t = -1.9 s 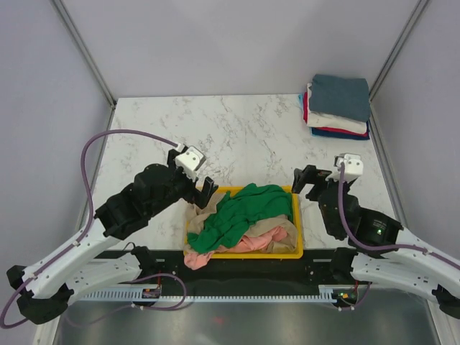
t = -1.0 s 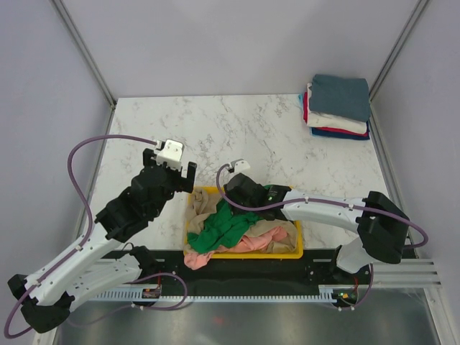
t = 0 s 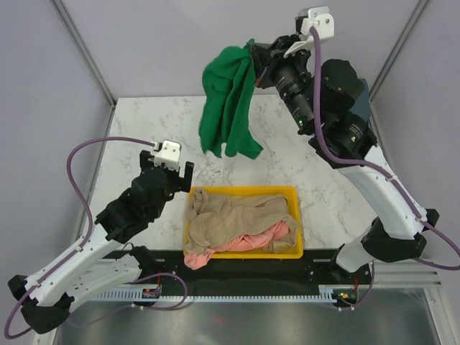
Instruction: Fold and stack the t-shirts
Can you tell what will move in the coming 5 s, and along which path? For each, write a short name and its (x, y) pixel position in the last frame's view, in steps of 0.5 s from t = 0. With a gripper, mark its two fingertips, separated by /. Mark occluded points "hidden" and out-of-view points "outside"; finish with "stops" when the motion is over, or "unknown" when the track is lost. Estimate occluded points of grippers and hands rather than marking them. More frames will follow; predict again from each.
green t-shirt: (229, 103) (224, 132) (223, 136) (223, 136) (223, 134) stops
yellow bin: (244, 222) (244, 222) (244, 222) (244, 215) (262, 203) (298, 203) (312, 203) (312, 203) (312, 203) (331, 204) (361, 208)
beige t-shirt: (240, 219) (240, 219) (240, 219) (241, 212) (260, 199) (297, 196) (311, 195) (311, 195) (312, 196) (333, 199) (362, 205)
pink t-shirt: (237, 244) (237, 244) (237, 244) (239, 236) (259, 220) (288, 215) (299, 213) (299, 213) (302, 215) (315, 214) (336, 207)
robot's right gripper: (247, 45)/(247, 45) (251, 155)/(273, 150) (226, 183)/(245, 174) (227, 201)/(244, 187) (260, 190)/(281, 186) (334, 186)/(351, 203) (332, 165)/(350, 181) (263, 173)/(284, 175) (253, 192)/(264, 188) (270, 182)/(273, 181) (313, 169)/(329, 172)

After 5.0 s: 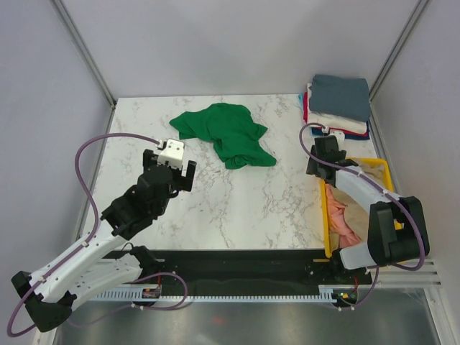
green t-shirt: (226, 134) (226, 134) (226, 134) (231, 145) (247, 180) (249, 183) (246, 178) (242, 126) (239, 121) (241, 137) (243, 153)
robot's left gripper: (162, 160)/(189, 167) (160, 160)/(187, 166) (160, 160)/(187, 166) (159, 160)/(186, 166) (171, 159)/(198, 163) (191, 159)/(212, 157) (210, 150)/(210, 150) (153, 72)/(153, 72) (158, 101)/(169, 99) (154, 164)/(171, 157) (174, 161)/(184, 154)
robot's right gripper: (313, 169)/(329, 172) (273, 152)/(296, 152) (257, 159)/(273, 158) (255, 149)/(255, 149) (280, 193)/(304, 193) (267, 197)/(290, 196) (272, 202)/(272, 202) (322, 119)/(322, 119) (292, 104)/(316, 108) (281, 143)/(304, 144) (274, 189)/(296, 187)

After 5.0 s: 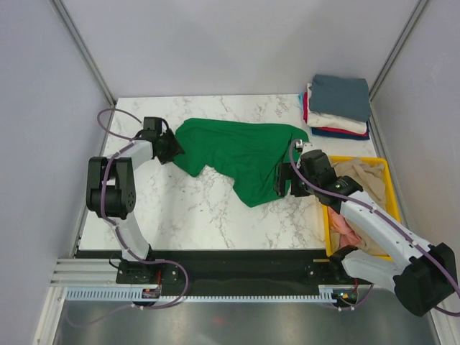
green t-shirt: (243, 153) (243, 153) (243, 153) (246, 153) (243, 154) (241, 153) (218, 166) (209, 184) (300, 207) (290, 211) (291, 213)
robot's left gripper: (174, 159)/(184, 152) (179, 155)/(188, 152) (180, 155)/(180, 155) (172, 150)/(172, 150) (165, 163)/(165, 163) (164, 160)/(164, 160) (143, 141)/(143, 141) (68, 136)/(68, 136) (85, 82)/(85, 82) (210, 193)/(219, 195) (278, 230)/(287, 238)
robot's right gripper: (274, 189)/(296, 187) (273, 193)/(295, 192) (272, 195)/(294, 193) (263, 200)/(284, 197) (262, 203)/(282, 202) (261, 192)/(268, 192) (273, 173)/(273, 173) (317, 160)/(317, 160) (291, 139)/(291, 139) (308, 154)/(308, 154) (320, 167)/(320, 167)

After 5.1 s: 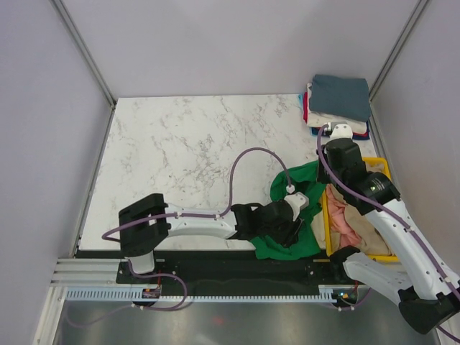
green t-shirt: (291, 213) (291, 213) (290, 213) (274, 204) (240, 180) (254, 175) (218, 169) (218, 177) stops
robot's left gripper: (289, 232)/(298, 240) (292, 236)/(300, 244) (295, 236)/(295, 236) (248, 176)/(248, 176) (155, 123)/(155, 123) (148, 88)/(148, 88) (148, 104)/(171, 110) (150, 163)/(174, 160) (166, 193)/(186, 186) (163, 165)/(181, 157) (158, 135)/(183, 131)
robot's right gripper: (319, 167)/(319, 167) (318, 167)/(318, 167) (317, 168)/(317, 168) (320, 162)/(320, 162) (344, 163)/(344, 163) (311, 118)/(311, 118) (289, 117)/(311, 125) (276, 176)/(296, 180) (269, 185)/(287, 189) (271, 211)/(288, 216) (266, 171)/(284, 172)

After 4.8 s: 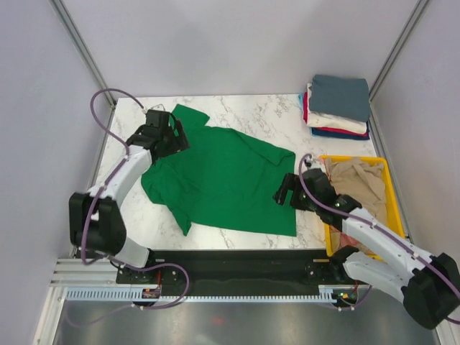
green t-shirt: (221, 177) (221, 177) (221, 177) (221, 177) (222, 176) (223, 172) (224, 172) (228, 166) (233, 162) stops
robot's left gripper: (165, 152)/(186, 145) (152, 165)/(176, 164) (152, 165)/(176, 164) (153, 165)/(176, 164) (153, 165)/(176, 164) (154, 165)/(176, 165) (155, 168)/(178, 168) (152, 188)/(175, 180) (167, 210)/(180, 201) (173, 189)/(173, 189) (153, 185)/(174, 175)
robot's right gripper: (274, 197)/(294, 201) (265, 167)/(277, 167) (269, 158)/(279, 158) (276, 159)/(276, 159) (281, 139)/(281, 139) (286, 124)/(304, 128) (240, 158)/(258, 158) (242, 147)/(257, 149) (250, 145)/(264, 148) stops

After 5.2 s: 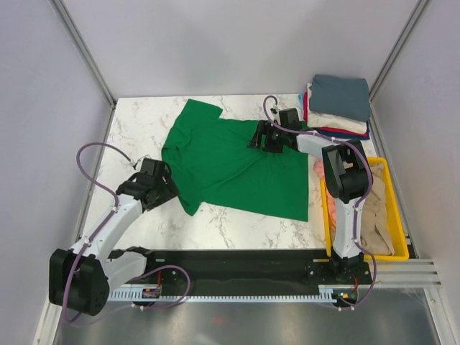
green t-shirt: (233, 163) (233, 163) (233, 163) (233, 163) (231, 163) (228, 167) (228, 167) (226, 166) (224, 164) (214, 158) (212, 157)
robot's left gripper: (158, 202)/(175, 193) (171, 204)/(181, 198) (178, 198)/(182, 195) (185, 195)/(185, 195) (174, 187)/(186, 183) (173, 208)/(187, 203) (162, 210)/(180, 200) (174, 158)/(189, 149) (168, 146)/(181, 137) (146, 135)/(158, 125) (144, 147)/(159, 137)
robot's right gripper: (249, 147)/(263, 150) (249, 147)/(262, 151) (248, 148)/(262, 151) (247, 147)/(260, 151) (246, 147)/(260, 150) (246, 147)/(259, 150) (256, 154)/(274, 156) (264, 160)/(284, 163) (253, 140)/(272, 143) (243, 125)/(260, 127) (246, 125)/(263, 127)

